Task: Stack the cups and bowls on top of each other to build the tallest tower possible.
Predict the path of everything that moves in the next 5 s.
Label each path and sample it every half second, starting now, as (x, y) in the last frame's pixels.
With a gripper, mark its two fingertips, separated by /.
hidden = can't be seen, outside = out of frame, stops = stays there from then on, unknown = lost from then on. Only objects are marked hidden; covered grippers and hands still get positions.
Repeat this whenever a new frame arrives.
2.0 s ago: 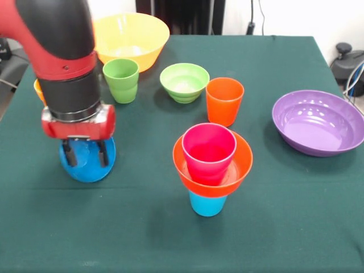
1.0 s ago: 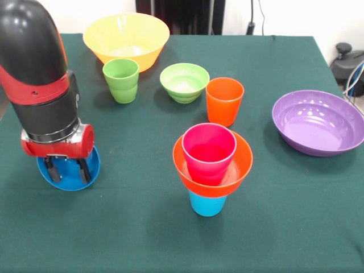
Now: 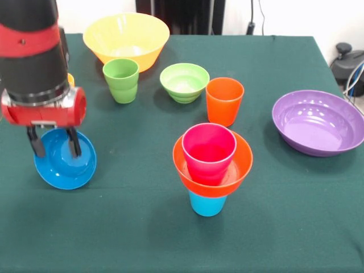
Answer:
blue bowl: (65, 159) (64, 159) (64, 159) (64, 159) (64, 159) (64, 159) (67, 152) (78, 142) (86, 141) (78, 145) (55, 154)
gripper: (74, 157)/(49, 156) (86, 122)/(59, 123) (91, 119)/(64, 119) (94, 118)/(68, 118) (96, 119)/(71, 119) (97, 137)/(72, 137) (110, 149)/(88, 149) (123, 153)/(102, 153) (124, 155)/(103, 156) (115, 159)/(96, 160) (81, 160)/(81, 160)

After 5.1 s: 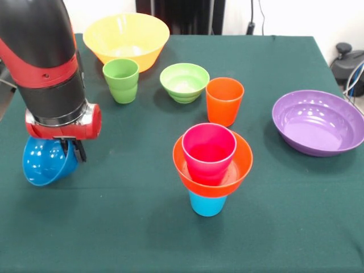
blue bowl: (50, 156) (63, 160) (69, 158) (71, 155) (53, 149) (47, 148) (52, 148) (57, 148) (27, 136) (14, 138) (10, 151)
gripper: (80, 162)/(80, 162) (91, 164)/(91, 164) (111, 165)/(111, 165) (107, 161)/(107, 161) (90, 155)/(90, 155) (83, 155)/(83, 155) (96, 158)/(96, 158) (101, 158)/(101, 158) (74, 151)/(74, 151) (58, 155)/(58, 155) (52, 169)/(52, 169)

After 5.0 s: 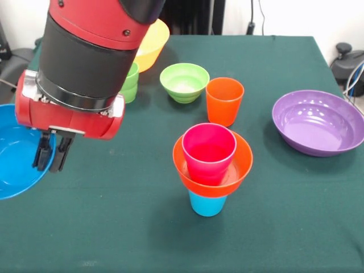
blue bowl: (10, 151) (6, 140) (2, 115) (0, 99) (0, 96) (0, 94) (14, 92) (49, 87) (76, 83) (85, 80) (94, 80)
gripper: (52, 169)/(52, 169) (46, 166)/(46, 166) (26, 151)/(26, 151) (9, 141)/(9, 141) outside (6, 142)/(6, 142) (31, 137)/(31, 137) (72, 131)/(72, 131) (102, 124)/(102, 124) (107, 120)/(107, 120) (117, 120)/(117, 120)

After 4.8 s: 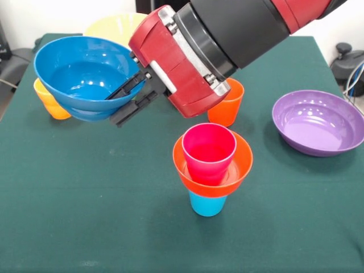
blue bowl: (89, 78) (101, 81) (118, 87) (138, 91) (165, 91) (182, 96) (185, 99) (187, 99) (194, 95) (198, 92) (201, 94)
gripper: (112, 119)/(112, 119) (122, 121)/(122, 121) (140, 125)/(140, 125) (161, 129)/(161, 129) (190, 127)/(190, 127) (204, 133)/(204, 133) (205, 136)/(205, 136) (207, 136)/(207, 136) (215, 132)/(215, 132) (222, 126)/(222, 126) (222, 130)/(222, 130)

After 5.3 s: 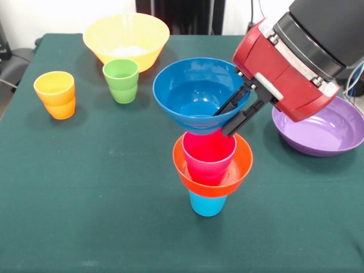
blue bowl: (202, 96) (201, 103) (200, 116) (199, 123) (202, 125) (208, 125) (215, 125) stops
pink cup: (209, 154) (209, 154) (209, 154) (202, 157) (203, 157) (208, 156) (214, 156) stops
gripper: (223, 131)/(223, 131) (221, 137)/(221, 137) (218, 149)/(218, 149) (217, 158)/(217, 158) (220, 158)/(220, 158) (225, 158)/(225, 158) (233, 157)/(233, 157) stops

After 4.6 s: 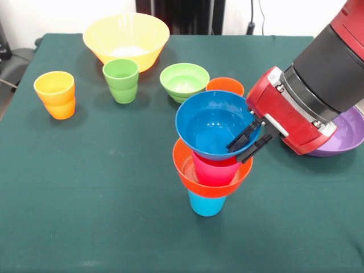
blue bowl: (218, 125) (216, 125) (207, 129) (199, 131) (196, 132) (196, 132) (196, 132) (198, 132) (204, 131) (205, 131) (204, 162)
pink cup: (216, 156) (214, 156) (208, 160) (202, 163) (200, 163) (200, 163) (200, 163) (202, 163) (206, 162) (207, 161) (202, 177)
orange bowl: (213, 163) (212, 163) (208, 165) (204, 166) (202, 167) (202, 167) (202, 167) (203, 166) (207, 166) (208, 165) (198, 177)
light blue cup: (208, 192) (208, 192) (206, 192) (206, 193) (205, 193) (205, 193) (205, 193) (206, 193) (206, 192) (206, 192) (200, 195)
gripper: (237, 158)/(237, 158) (235, 158)/(235, 158) (229, 160)/(229, 160) (217, 165)/(217, 165) (216, 165)/(216, 165) (216, 165)/(216, 165) (216, 165)/(216, 165) (216, 165)/(216, 165) (223, 164)/(223, 164) (225, 164)/(225, 164) (237, 174)/(214, 152)

